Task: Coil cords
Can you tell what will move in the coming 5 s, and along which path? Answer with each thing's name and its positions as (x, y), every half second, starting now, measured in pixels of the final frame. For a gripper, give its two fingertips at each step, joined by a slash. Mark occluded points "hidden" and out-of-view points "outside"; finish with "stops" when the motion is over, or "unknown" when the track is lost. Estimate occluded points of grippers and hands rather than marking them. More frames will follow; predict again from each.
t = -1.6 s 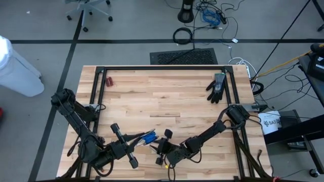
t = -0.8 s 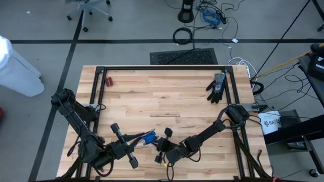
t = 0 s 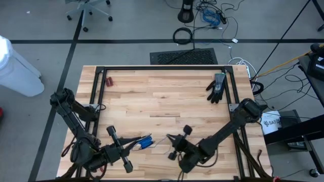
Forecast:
spool of blue wire: (146, 142) (142, 146) (139, 149) (140, 151) (139, 159) (139, 160) (141, 156) (143, 151) (149, 147) (152, 141) (153, 136)
robot's left gripper: (141, 138)/(141, 138) (138, 142)/(138, 142) (135, 145)/(136, 145) (135, 145)/(136, 145) (136, 149)/(136, 150) (132, 165)/(132, 166) (134, 149)/(134, 149) (137, 146)/(137, 146) (143, 139)/(143, 140) (147, 137)/(147, 137) (143, 128)/(143, 129)
robot's right gripper: (166, 134)/(166, 134) (182, 133)/(182, 133) (194, 128)/(194, 128) (197, 126)/(197, 126) (199, 119)/(199, 119) (203, 110)/(203, 110) (202, 122)/(202, 122) (206, 136)/(206, 136) (200, 141)/(200, 141) (193, 150)/(193, 150) (182, 164)/(182, 164)

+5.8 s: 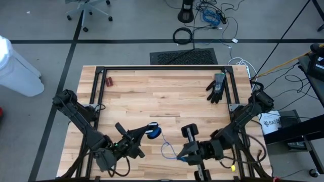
spool of blue wire: (153, 131) (153, 129) (151, 129) (152, 129) (152, 129) (152, 128) (151, 128) (151, 127) (150, 126) (150, 127) (146, 135)
robot's left gripper: (147, 127)/(147, 127) (147, 126)/(147, 126) (146, 126)/(146, 126) (145, 125)/(146, 126) (145, 126)/(145, 126) (145, 125)/(145, 125) (145, 125)/(145, 125) (144, 124)/(144, 124) (144, 124)/(144, 124) (144, 124)/(144, 124) (141, 133)/(141, 133)
robot's right gripper: (179, 158)/(179, 158) (167, 165)/(167, 165) (162, 165)/(162, 159) (171, 151)/(174, 145) (168, 148)/(170, 141) (154, 142)/(156, 136) (151, 138)/(153, 134) (149, 134)/(150, 132) (150, 134)/(152, 130) (149, 130)/(149, 130) (154, 127)/(154, 127)

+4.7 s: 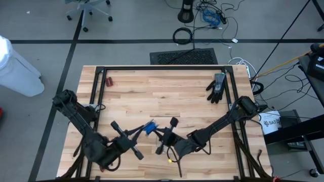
spool of blue wire: (150, 128) (144, 141) (144, 147) (147, 146) (153, 140) (157, 136) (156, 135) (151, 134) stops
robot's left gripper: (144, 125)/(144, 126) (138, 138)/(138, 138) (136, 143)/(136, 143) (139, 144)/(139, 145) (147, 137)/(147, 137) (151, 132)/(151, 132) (149, 131)/(149, 131) (144, 130)/(144, 131) stops
robot's right gripper: (151, 128)/(151, 128) (156, 127)/(156, 127) (162, 132)/(162, 132) (166, 144)/(166, 144) (165, 147)/(165, 147) (161, 145)/(161, 145) (161, 147)/(161, 147) (165, 144)/(166, 141) (163, 145)/(165, 140) (152, 149)/(153, 143) (148, 146)/(150, 140)

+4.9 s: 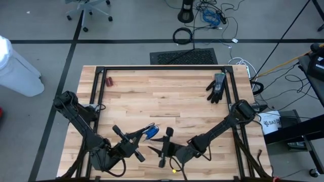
spool of blue wire: (151, 132) (151, 132) (152, 135) (152, 144) (151, 150) (156, 144) (159, 136) (160, 132) (161, 130) (162, 128) (163, 127)
robot's left gripper: (145, 129)/(145, 129) (145, 129)/(145, 129) (145, 129)/(145, 129) (147, 140)/(147, 141) (146, 145)/(146, 146) (151, 141)/(151, 141) (153, 132)/(153, 132) (155, 127)/(155, 127) (157, 127)/(157, 127) stops
robot's right gripper: (148, 146)/(150, 140) (149, 145)/(150, 139) (148, 140)/(148, 140) (158, 133)/(158, 132) (168, 134)/(168, 134) (169, 134)/(169, 134) (168, 136)/(168, 136) (163, 136)/(163, 136) (158, 136)/(158, 136) (157, 134)/(157, 134) (160, 130)/(160, 130)

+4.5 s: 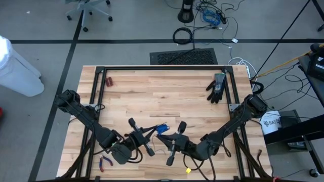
spool of blue wire: (162, 128) (163, 127) (164, 125) (163, 124) (164, 124) (165, 125) (168, 128) (170, 134) (172, 139) stops
robot's left gripper: (158, 126)/(158, 127) (158, 125)/(158, 125) (159, 123)/(159, 123) (158, 122)/(158, 122) (158, 121)/(158, 121) (161, 125)/(161, 125) (162, 126)/(162, 126) (166, 133)/(166, 133) (168, 138)/(168, 138) stops
robot's right gripper: (157, 134)/(157, 134) (160, 130)/(160, 130) (162, 129)/(162, 129) (159, 131)/(159, 131) (158, 130)/(158, 130) (157, 133)/(157, 133) (158, 138)/(160, 134) (166, 148)/(167, 143) (173, 154)/(174, 149) (171, 158)/(172, 153) (167, 154)/(168, 153)

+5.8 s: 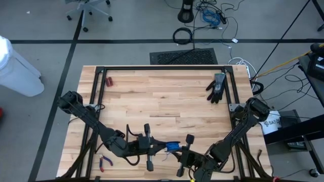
spool of blue wire: (173, 147) (173, 147) (173, 147) (173, 147) (173, 147) (170, 149) (167, 152) (166, 154) (165, 154) (160, 162) (160, 156)
robot's left gripper: (169, 145)/(169, 145) (169, 145)/(169, 145) (169, 145)/(169, 145) (169, 145)/(169, 145) (169, 145)/(169, 145) (169, 146)/(169, 146) (163, 150)/(163, 150) (162, 150)/(162, 150) (162, 150)/(162, 150) (158, 156)/(158, 156) (157, 150)/(157, 150)
robot's right gripper: (168, 149)/(168, 149) (179, 159)/(179, 156) (175, 156)/(175, 154) (164, 159)/(164, 156) (164, 158)/(164, 155) (164, 153)/(164, 153) (175, 152)/(175, 152) (183, 154)/(183, 153) (187, 156)/(187, 156) (188, 151)/(188, 151) (189, 157)/(189, 157)

